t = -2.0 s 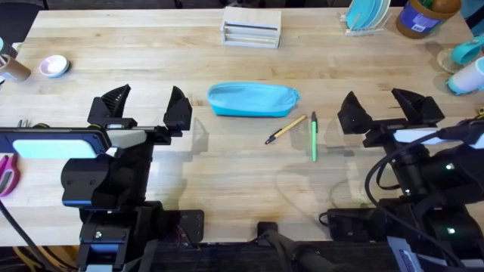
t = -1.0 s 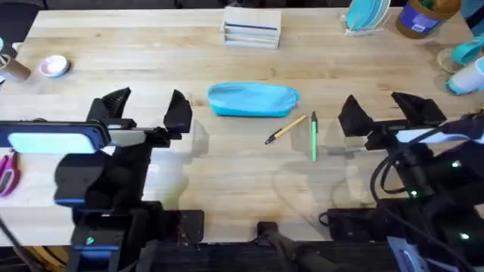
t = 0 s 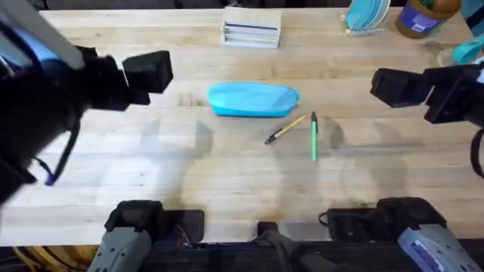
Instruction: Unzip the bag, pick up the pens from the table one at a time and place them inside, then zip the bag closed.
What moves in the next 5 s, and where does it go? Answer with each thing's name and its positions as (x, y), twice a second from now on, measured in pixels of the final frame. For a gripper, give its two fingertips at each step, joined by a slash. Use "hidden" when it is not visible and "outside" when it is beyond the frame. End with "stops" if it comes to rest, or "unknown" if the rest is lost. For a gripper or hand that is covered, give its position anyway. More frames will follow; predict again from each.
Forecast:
robot's left gripper: (97, 48)/(155, 52) (128, 49)/(178, 61) (164, 50)/(199, 85) (170, 51)/(199, 90) (182, 68)/(194, 109) (195, 62)/(201, 99) (210, 65)/(215, 96) (217, 67)/(222, 95) (218, 70)/(222, 97) (225, 81)/(227, 106) (221, 86)/(222, 94)

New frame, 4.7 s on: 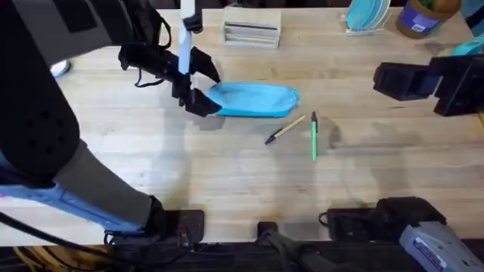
robot's left gripper: (221, 80)/(224, 105) (221, 90)/(221, 90) stops
robot's right gripper: (381, 69)/(432, 66) (381, 69)/(431, 66) (369, 72)/(415, 69) (329, 91)/(359, 76) (330, 90)/(354, 63) (325, 102)/(340, 69) (313, 103)/(324, 72) (309, 105)/(319, 73) (294, 107)/(299, 78) (292, 105)/(295, 89) (294, 98)/(294, 97)

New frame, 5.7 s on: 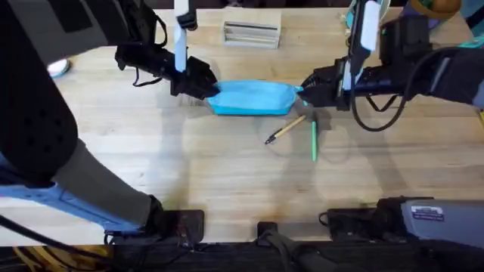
robot's left gripper: (221, 88)/(221, 88) (221, 88)/(222, 88) (221, 88)/(221, 88) (221, 89)/(221, 89) (221, 88)/(221, 88) (221, 87)/(221, 87) (221, 87)/(221, 87) (220, 87)/(220, 87) (220, 87)/(220, 87) (220, 87)/(220, 87) (219, 73)/(223, 101)
robot's right gripper: (298, 92)/(298, 92) (298, 84)/(298, 84) (288, 74)/(288, 74) (287, 75)/(287, 75) (280, 69)/(280, 69) (241, 68)/(241, 68) (214, 71)/(214, 71) (211, 71)/(211, 71) (215, 80)/(221, 45) (244, 64)/(258, 31) (254, 66)/(270, 38)

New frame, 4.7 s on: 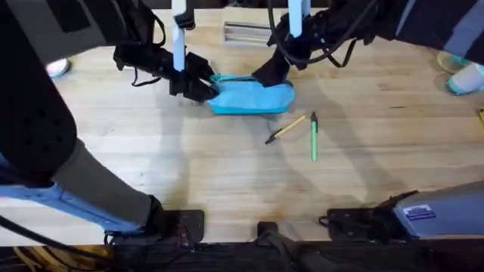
robot's left gripper: (220, 84)/(221, 90) (219, 74)/(223, 101) (193, 55)/(201, 83) stops
robot's right gripper: (252, 71)/(267, 43) (253, 62)/(270, 33) (256, 55)/(275, 22) (263, 55)/(272, 12) (261, 43)/(261, 43) (260, 71)/(260, 71) (257, 77)/(258, 77) (255, 98)/(256, 90) (253, 108)/(257, 84) (251, 93)/(263, 69) (281, 62)/(312, 35)

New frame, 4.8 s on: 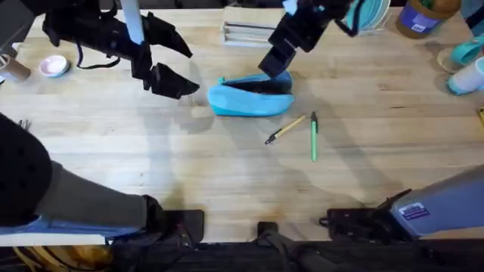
green pen: (314, 137) (314, 137) (314, 137) (314, 137) (314, 137) (314, 137) (314, 137) (316, 135) (306, 99) (288, 79) (264, 81)
robot's left gripper: (192, 53)/(200, 82) (192, 51)/(200, 80) (199, 61)/(205, 90) stops
robot's right gripper: (267, 67)/(289, 37) (283, 62)/(316, 39) (305, 74)/(345, 54) (312, 111)/(352, 102) (301, 128)/(336, 128) (298, 127)/(333, 134) (305, 126)/(335, 139) (320, 131)/(321, 131) (311, 108)/(311, 108) (281, 65)/(281, 64) (265, 87)/(265, 87)

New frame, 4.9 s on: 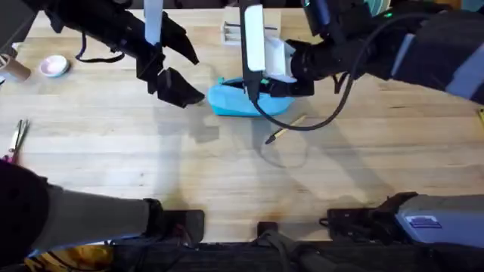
green pen: (264, 81) hidden hidden hidden hidden (257, 91) stops
tan pen with black clip: (286, 129) (286, 129) (286, 129) (286, 129) (286, 129) (286, 129) (286, 129) (286, 129) (286, 129) (292, 136) (293, 137)
robot's right gripper: (266, 83)/(266, 83) (259, 88)/(259, 87) (255, 101)/(251, 85) (256, 108)/(249, 73) (264, 90)/(280, 51) (302, 108)/(342, 103) (298, 117)/(333, 132) (294, 114)/(325, 129) (295, 119)/(324, 132) (305, 120)/(315, 124) (304, 119)/(305, 119)

